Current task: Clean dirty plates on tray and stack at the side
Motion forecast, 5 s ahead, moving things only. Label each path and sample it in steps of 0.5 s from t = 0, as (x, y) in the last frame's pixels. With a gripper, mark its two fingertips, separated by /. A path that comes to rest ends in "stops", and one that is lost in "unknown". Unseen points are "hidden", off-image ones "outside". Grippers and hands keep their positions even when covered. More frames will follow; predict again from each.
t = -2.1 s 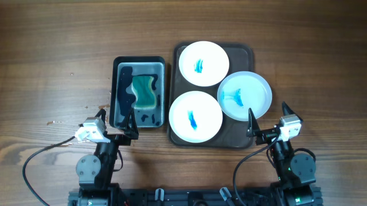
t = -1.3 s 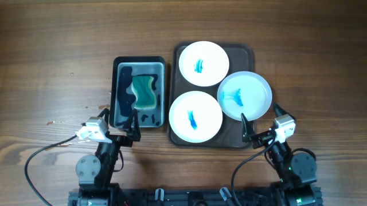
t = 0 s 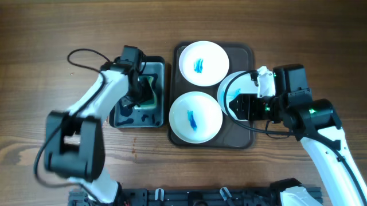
green and yellow sponge: (144, 92) (143, 103) (144, 102) (143, 102) (142, 98) (143, 97) (171, 107) (194, 120) (201, 114) (202, 111) (194, 113)
black basin of soapy water: (138, 92) (136, 98) (136, 98) (136, 98) (134, 101) stops
white plate: (196, 117) (196, 117) (196, 117) (196, 117) (196, 117) (199, 118) (203, 119) (203, 118) (204, 114) stops
pale blue plate: (244, 96) (244, 96) (244, 96) (244, 96) (244, 96) (246, 94) (248, 90) (248, 90) (250, 87) stops
robot's left gripper: (137, 102)/(149, 97) (133, 108)/(150, 101) (139, 94)/(142, 93) (136, 102)/(145, 99) (141, 106)/(141, 106) (134, 97)/(134, 97) (171, 96)/(171, 96) (204, 122)/(204, 122) (193, 113)/(193, 112) (211, 114)/(212, 114) (187, 118)/(187, 118)
robot's right gripper: (231, 105)/(248, 104) (231, 104)/(248, 104) (231, 104)/(248, 104) (233, 108)/(251, 108) (230, 120)/(242, 121) (223, 121)/(227, 121) (228, 116)/(228, 116) stops

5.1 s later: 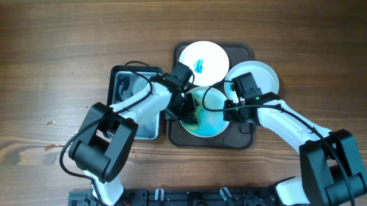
green and yellow sponge: (192, 114) (208, 110) (208, 116) (181, 112) (142, 104) (133, 119) (131, 117) stops
white plate: (204, 112) (207, 110) (205, 112) (204, 113) (204, 114) (204, 112) (180, 94) (152, 80) (138, 59) (138, 56) (140, 56)
robot's left gripper: (189, 116)/(189, 116) (217, 108)/(217, 108) (211, 119)/(212, 119) (191, 110)/(191, 110) (131, 101)/(131, 101) (122, 113)/(140, 105) (86, 98)/(109, 79) (86, 102)/(109, 83) stops
robot's right gripper: (229, 114)/(230, 114) (232, 113)/(232, 113) (231, 114)/(231, 114) (230, 115)/(230, 115) (230, 113)/(230, 113) (231, 110)/(231, 110) (197, 75)/(197, 75) (177, 69)/(177, 69) (163, 52)/(164, 52) (158, 51)/(159, 50) (158, 50)/(159, 50)

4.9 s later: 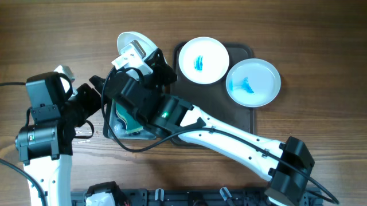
white plate: (141, 55) (138, 56) (150, 57) (230, 33) (338, 73) (294, 88) (286, 90) stops
pale blue plate: (253, 83) (253, 83) (253, 83) (253, 83) (253, 83) (253, 83) (253, 80) (238, 88) (221, 99) (208, 105) (208, 105)
robot's left gripper: (86, 102)/(109, 83) (86, 102)/(109, 83) (86, 102)/(109, 83) (86, 102)/(109, 83) (86, 102)/(109, 83) (86, 102)/(109, 83) (86, 102)/(109, 83) (86, 102)/(109, 83) (89, 102)/(111, 83) (122, 109)/(143, 97) (136, 123)/(136, 123)
robot's right gripper: (159, 50)/(159, 50) (151, 49)/(151, 48) (169, 51)/(169, 50) (262, 38)/(262, 38) (362, 90)/(362, 90) (298, 98)/(311, 106) (272, 78)/(286, 83) (279, 89)/(279, 89) (237, 116)/(237, 116) (236, 101)/(245, 102) (239, 102)/(247, 102)

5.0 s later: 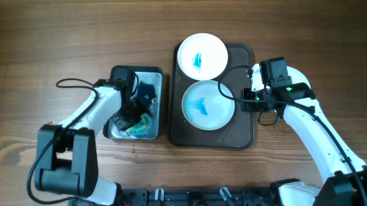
green and yellow sponge: (135, 121) (131, 116) (131, 116) (133, 119) (148, 109) (173, 90) (198, 98) (193, 107) (191, 109) (192, 108) (195, 106)
robot's left gripper: (136, 123)/(136, 123) (117, 107)/(128, 101) (119, 111)/(133, 104) (133, 117)/(133, 117) (131, 104)/(131, 104) (165, 80)/(165, 80) (206, 98)/(206, 98) (188, 104)/(188, 104) (223, 111)/(223, 111) (199, 108)/(199, 108) (187, 102)/(187, 102)
robot's right gripper: (239, 102)/(247, 102) (239, 102)/(247, 103) (239, 103)/(247, 103) (239, 103)/(247, 103) (242, 102)/(250, 103) (233, 100)/(242, 102) (231, 103)/(232, 103) (229, 105)/(229, 105) (232, 104)/(232, 104) (229, 105)/(229, 105) (228, 105)/(229, 105)

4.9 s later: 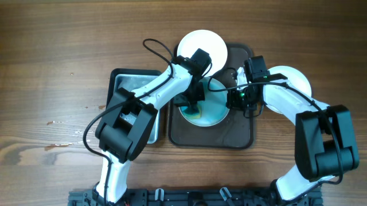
green and yellow sponge: (193, 108) (205, 98) (206, 108) (192, 99) (142, 114) (131, 117) (131, 116) (130, 116) hidden hidden (130, 116)
pale blue plate: (204, 102) (209, 97) (204, 104) (204, 104) (208, 107) (187, 98) (159, 87) (131, 75) (134, 74) (136, 73) (144, 66)
robot's left gripper: (190, 104)/(190, 104) (209, 95)/(210, 95) (204, 105)/(204, 105) (192, 93)/(192, 93) (129, 101)/(130, 101) (104, 103)/(126, 89) (66, 100)/(92, 76) stops
robot's right gripper: (228, 105)/(229, 105) (232, 104)/(232, 104) (228, 106)/(229, 106) (229, 107)/(229, 107) (231, 107)/(231, 107) (229, 88)/(229, 88) (172, 69)/(172, 69) (153, 66)/(153, 66) (151, 63)/(152, 63) stops

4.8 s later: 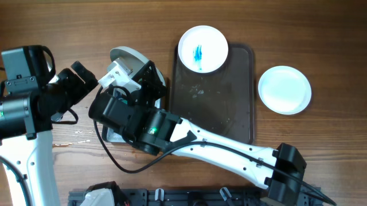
pale blue plate: (138, 72) (154, 58) (193, 49) (296, 64) (284, 89) stops
white plate: (203, 49) (203, 49) (203, 49) (203, 49) (203, 49) (202, 50) (200, 51) (208, 74) (213, 94) (211, 101) (211, 101)
robot's left gripper: (66, 100)/(92, 76) (66, 100)/(92, 76) (66, 100)/(92, 76) (66, 100)/(92, 76) (66, 100)/(92, 76) (66, 100)/(92, 76) (66, 100)/(92, 76) (66, 100)/(92, 76) (66, 100)/(92, 76) (97, 102)/(120, 85) (138, 125)/(142, 123)
robot's right gripper: (151, 62)/(151, 62) (152, 61)/(153, 61) (229, 26)/(229, 26) (315, 96)/(315, 96) (296, 83)/(309, 93) (232, 44)/(250, 43) (222, 54)/(226, 54) (244, 50)/(244, 50) (237, 103)/(237, 103) (240, 85)/(251, 86) (240, 85)/(255, 85)

